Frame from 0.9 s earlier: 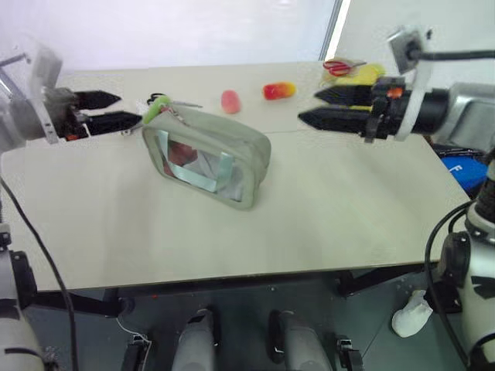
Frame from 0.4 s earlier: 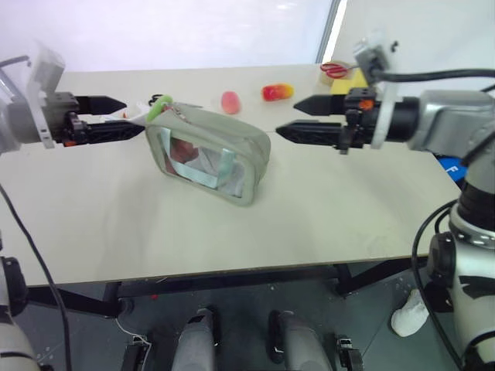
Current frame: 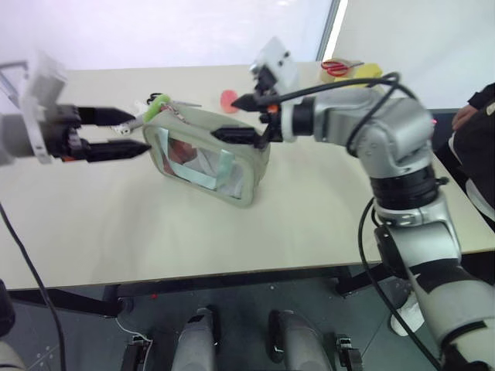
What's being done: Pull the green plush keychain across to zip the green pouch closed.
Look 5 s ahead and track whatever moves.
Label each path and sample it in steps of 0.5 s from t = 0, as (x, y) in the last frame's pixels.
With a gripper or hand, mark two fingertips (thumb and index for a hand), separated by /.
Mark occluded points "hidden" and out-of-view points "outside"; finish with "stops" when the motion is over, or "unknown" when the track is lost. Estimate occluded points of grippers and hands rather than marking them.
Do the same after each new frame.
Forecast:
green zipper pouch: (207, 155) (206, 157) (211, 156) (216, 161) (216, 161) (216, 161) stops
green plush keychain: (156, 109) (155, 111) (147, 138) (153, 138) (152, 137) (152, 137) (153, 137) (154, 137) (158, 129) (201, 130) (206, 134)
left gripper: (136, 117)/(152, 147) (146, 139)/(164, 167) (145, 133)/(166, 161) (148, 131)/(169, 159) (134, 128)/(155, 155) (120, 126)/(142, 150) (123, 124)/(140, 142) (140, 133)/(146, 141) (152, 128)/(152, 131) (194, 125)/(195, 128) (152, 108)/(168, 131)
right gripper: (230, 104)/(210, 133) (221, 140)/(211, 158) (235, 137)/(233, 146) (246, 145)/(240, 156) (256, 145)/(251, 162) (266, 145)/(263, 168) (260, 150)/(258, 162) (258, 153)/(256, 162) (257, 155)/(254, 162) (255, 152)/(253, 159) (255, 151)/(252, 158)
human hand: (454, 128)/(452, 124) (435, 134)/(427, 131) (469, 153)/(460, 150) (449, 132)/(440, 129) (459, 142)/(452, 139) (469, 153)/(463, 149) (470, 154)/(463, 150) (451, 137)/(444, 134) (439, 127)/(433, 124) (479, 163)/(471, 159) (476, 160)/(468, 157)

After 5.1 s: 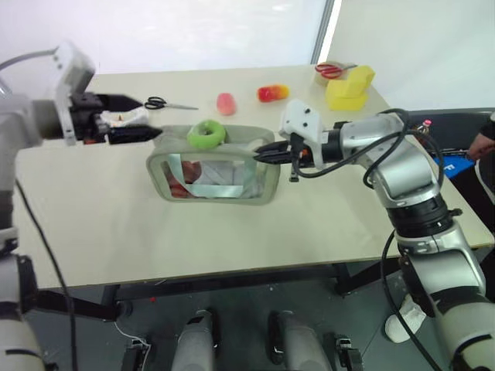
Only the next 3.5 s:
green plush keychain: (207, 134) (204, 134) (205, 132) (203, 132) (202, 134) (221, 121) hidden hidden
left gripper: (143, 104)/(163, 131) (152, 148)/(171, 169) (165, 159)/(166, 162) (164, 161)/(165, 163) (163, 162)/(165, 165) (166, 163)/(168, 165) (170, 164)/(171, 166) (172, 164)/(173, 166)
right gripper: (254, 151)/(252, 158) (252, 150)/(251, 158) (258, 143)/(254, 158) (236, 126)/(231, 154) (196, 130)/(192, 158) (225, 117)/(218, 128) (259, 159)/(255, 166) (279, 185)/(277, 190)
human hand: (475, 159)/(467, 156) (438, 132)/(432, 129) (462, 148)/(454, 146) (467, 151)/(460, 148) (463, 141)/(455, 139) (475, 170)/(469, 162) outside (437, 167)/(432, 162)

